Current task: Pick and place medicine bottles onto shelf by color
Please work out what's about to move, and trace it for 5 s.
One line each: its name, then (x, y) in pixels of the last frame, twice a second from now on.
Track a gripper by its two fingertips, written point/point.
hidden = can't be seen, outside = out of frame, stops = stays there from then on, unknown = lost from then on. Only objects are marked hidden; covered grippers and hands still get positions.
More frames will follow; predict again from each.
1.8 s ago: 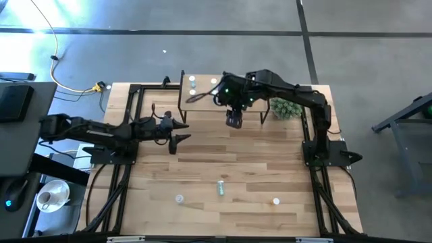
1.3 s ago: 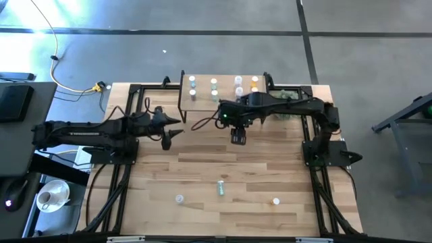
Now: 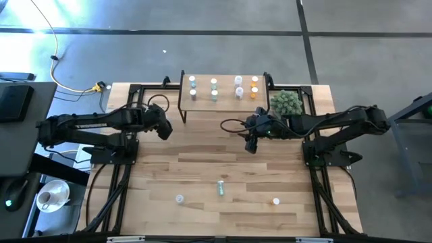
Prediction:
robot's left gripper: (158, 118)/(165, 124) (160, 116)/(167, 121) (161, 117)/(168, 121) (162, 117)/(168, 121) (164, 119)/(167, 121) (163, 108)/(166, 111) (162, 91)/(166, 94) (181, 94)/(184, 98) (191, 101)/(194, 105) stops

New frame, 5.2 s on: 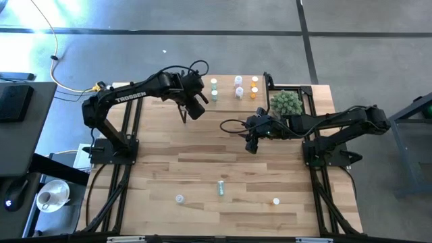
robot's left gripper: (191, 100)/(194, 104) (191, 99)/(194, 103) (191, 97)/(195, 103) (190, 93)/(195, 99) (186, 103)/(189, 110) (185, 124)/(187, 132) (188, 137)/(189, 145) stops
robot's right gripper: (238, 134)/(241, 125) (239, 134)/(241, 125) (239, 134)/(241, 125) (239, 134)/(241, 125) (242, 147)/(245, 138) (256, 164)/(258, 155) (271, 184)/(272, 174) (277, 200)/(278, 190) (274, 204)/(276, 194) (273, 203)/(275, 193) (272, 201)/(275, 192)

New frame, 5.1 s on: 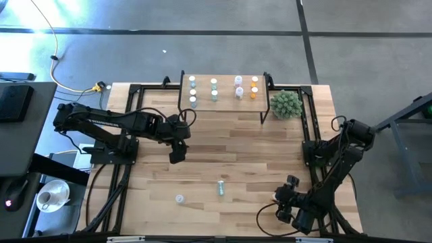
orange medicine bottle: (275, 197) (266, 174) (257, 152) hidden hidden hidden hidden hidden hidden (256, 102) (256, 102)
robot's left gripper: (188, 138)/(189, 146) (188, 138)/(189, 146) (188, 131)/(189, 139) (188, 133)/(189, 141) (188, 133)/(189, 141) (188, 134)/(189, 141) (188, 134)/(189, 141) (188, 134)/(189, 141) (188, 134)/(189, 141) (187, 141)/(188, 149) (183, 159)/(183, 168)
robot's right gripper: (272, 200)/(274, 192) (267, 193)/(268, 188) (255, 156)/(257, 150) (262, 105)/(266, 101) (258, 94)/(261, 90) (253, 101)/(257, 98) (252, 102)/(256, 99) (253, 101)/(258, 97) (251, 98)/(257, 93) (257, 111)/(261, 105) (262, 134)/(266, 127)

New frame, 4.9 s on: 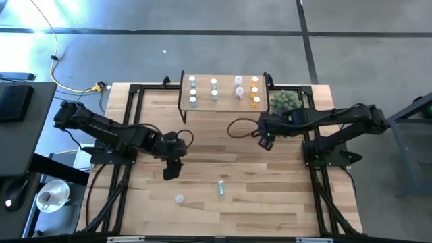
white and lilac medicine bottle: (180, 200) (180, 200) (180, 200) (180, 200) (180, 200) hidden hidden hidden hidden (210, 165) (212, 165)
robot's left gripper: (183, 156)/(183, 165) (177, 172)/(177, 181) (178, 184)/(178, 193) (177, 189)/(176, 200) (180, 191)/(179, 202) (181, 193)/(180, 204) (182, 195)/(181, 205) (185, 193)/(183, 199) (196, 174)/(194, 181) (207, 163)/(205, 169) (217, 161)/(215, 168)
robot's right gripper: (262, 130)/(266, 124) (258, 145)/(260, 138) (254, 145)/(257, 138) (253, 145)/(256, 137) (253, 145)/(255, 137) (252, 145)/(255, 137) (252, 145)/(255, 138) (249, 152)/(251, 145) (241, 165)/(242, 158) (226, 173)/(227, 165) (221, 167)/(221, 159)

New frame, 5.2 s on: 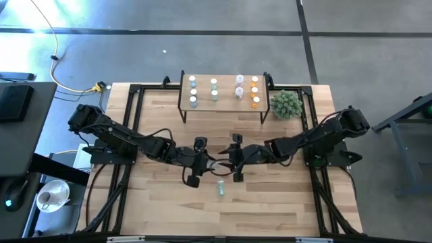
white and lilac medicine bottle: (213, 165) (213, 164) (214, 163) (214, 163) (216, 160) (224, 145) (234, 130) (246, 116) (245, 114) (240, 112) (236, 110)
robot's left gripper: (216, 161)/(215, 168) (217, 160)/(216, 167) (219, 160)/(218, 167) (219, 159)/(218, 167) (219, 157)/(217, 168) (207, 149)/(206, 162) (198, 145)/(196, 157) (198, 147)/(197, 158) (202, 146)/(200, 157) stops
robot's right gripper: (219, 164)/(219, 155) (220, 169)/(219, 159) (219, 168)/(218, 158) (219, 166)/(219, 160) (219, 166)/(219, 160) (221, 162)/(221, 155) (234, 133)/(236, 127) (245, 120)/(249, 114) (246, 118)/(249, 114) (237, 120)/(240, 116) (228, 116)/(233, 113)

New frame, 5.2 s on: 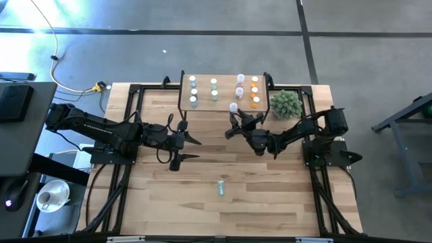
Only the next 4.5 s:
white and lilac medicine bottle: (234, 109) (236, 105) (238, 103) stops
robot's right gripper: (231, 112)/(235, 110) (233, 108)/(239, 105) (236, 105)/(241, 104) (236, 105)/(242, 103) (234, 105)/(243, 102) (236, 101)/(245, 98) (233, 108)/(241, 102) (233, 123)/(238, 115) (234, 118)/(240, 110) (234, 113)/(240, 105)

